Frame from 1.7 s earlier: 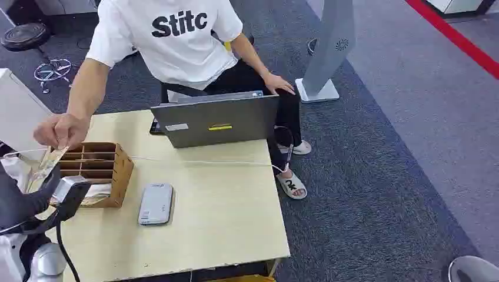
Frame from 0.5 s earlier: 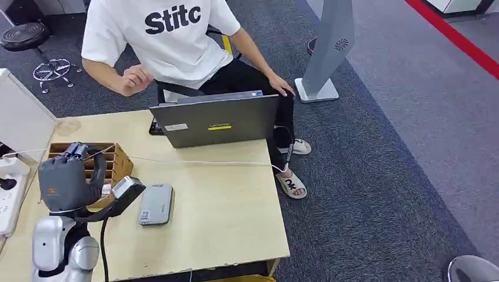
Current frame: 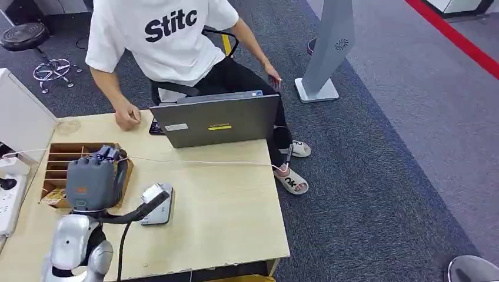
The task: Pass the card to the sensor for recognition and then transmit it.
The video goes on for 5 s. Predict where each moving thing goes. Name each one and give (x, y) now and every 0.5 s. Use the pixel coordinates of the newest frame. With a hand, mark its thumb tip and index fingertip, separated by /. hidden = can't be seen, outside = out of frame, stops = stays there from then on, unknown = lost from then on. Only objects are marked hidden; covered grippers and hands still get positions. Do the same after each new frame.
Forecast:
yellow printed card: (115, 158) (129, 173) (140, 184) (147, 190) (154, 196) (121, 150) (87, 104) (86, 90) (104, 109) (118, 132) (121, 137)
robot hand: (123, 153)/(116, 151) (138, 168)/(135, 164) (149, 179)/(149, 175) (155, 187)/(154, 182) (161, 195)/(160, 189) (128, 152)/(127, 144) (94, 110)/(95, 99) (63, 108)/(49, 68) (39, 133)/(20, 81) (72, 192)/(74, 148) (98, 222)/(111, 181)
human hand on the left: (140, 119)/(136, 123) (136, 123)/(131, 126) (134, 123)/(129, 127) (135, 121)/(131, 124) (136, 118)/(133, 122) (109, 101)/(115, 121) (82, 84)/(96, 120) (81, 84)/(99, 103) (100, 106)/(110, 115) (107, 119)/(109, 125) (93, 133)/(92, 139)
human hand on the right: (270, 81)/(278, 88) (251, 59)/(259, 63) (237, 47)/(245, 50) (229, 50)/(237, 53) (221, 54)/(228, 57) (222, 54)/(229, 57) (223, 54)/(229, 56) (222, 54)/(229, 56) (225, 58)/(231, 60) (223, 79)/(230, 80) (221, 91)/(228, 91)

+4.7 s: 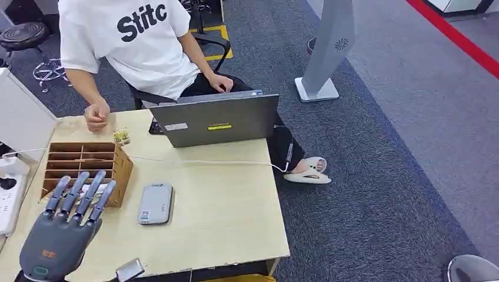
robot hand: (99, 222)/(114, 182) (97, 222)/(110, 180) (96, 221)/(106, 177) (94, 220)/(101, 175) (97, 199)/(99, 154) (101, 197)/(104, 153) (103, 210)/(109, 165) (103, 222)/(112, 178) (96, 226)/(106, 182) (87, 231)/(97, 186) (80, 232)/(90, 186)
human hand on the left: (104, 118)/(104, 123) (85, 143)/(84, 149) (67, 168)/(64, 174) (48, 193)/(44, 200) (42, 192)/(41, 199) (43, 197)/(41, 207) (58, 182)/(50, 197) (57, 168)/(48, 184) (78, 149)/(64, 157) (86, 143)/(72, 148) (82, 148)/(72, 156)

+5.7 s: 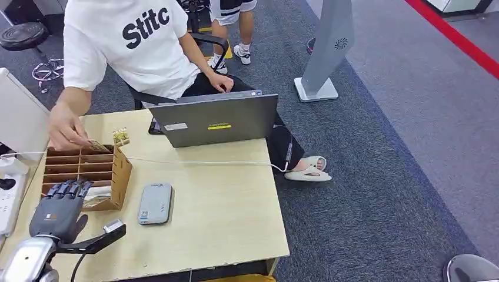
yellow printed card: (90, 203) (90, 203) (87, 202) (54, 163) (22, 125) (17, 108) (55, 123) (92, 138) hidden hidden hidden
yellow printed card: hidden hidden (51, 203) (52, 203) (53, 202) (53, 202) (54, 202) (54, 202) (58, 199) (63, 195) (66, 192)
brownish printed card: (95, 146) (98, 151) (98, 155) (98, 155) (98, 155) (98, 156) (97, 157) (97, 158) (100, 155) (105, 149) (108, 146)
wooden desk organizer: (85, 178) (85, 178) (84, 181) (84, 181) (84, 181) (84, 181) (84, 181) (84, 181) (87, 178) (91, 173) (94, 170)
robot hand: (85, 216)/(90, 183) (89, 210)/(90, 196) (85, 206)/(86, 193) outside outside outside outside outside outside outside outside
human hand on the left: (86, 138)/(90, 146) (69, 129)/(67, 141) (67, 129)/(70, 136) (43, 116)/(49, 128) (18, 104)/(28, 120) (16, 104)/(25, 123) (45, 122)/(49, 141) (75, 141)/(72, 159) (81, 141)/(76, 155) (71, 128)/(67, 138) (65, 121)/(62, 127)

